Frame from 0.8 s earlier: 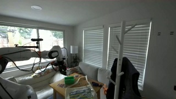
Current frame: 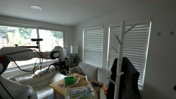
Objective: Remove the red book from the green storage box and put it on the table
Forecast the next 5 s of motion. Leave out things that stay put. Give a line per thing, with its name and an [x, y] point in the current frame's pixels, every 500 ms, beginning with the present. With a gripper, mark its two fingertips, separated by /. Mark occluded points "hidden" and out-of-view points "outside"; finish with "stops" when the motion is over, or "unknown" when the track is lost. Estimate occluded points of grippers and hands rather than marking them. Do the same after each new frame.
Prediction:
gripper: [68, 73]/[64, 73] [70, 74]/[64, 74] [68, 75]/[61, 75] [69, 76]/[62, 77] [70, 77]/[64, 78] [71, 77]/[65, 78] [71, 78]/[65, 79] stops

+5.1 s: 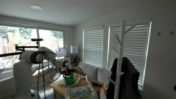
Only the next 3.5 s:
small red book: [70, 79] [70, 78] [72, 77] [76, 78] [77, 79] [79, 79] [82, 78] [81, 80]
gripper: [71, 79]/[66, 80] [71, 78]/[66, 79] [74, 74]/[69, 75] [79, 78]/[74, 77] [79, 79]/[74, 78] [82, 76]/[79, 75] [84, 77]/[81, 76] [84, 82]/[80, 81]

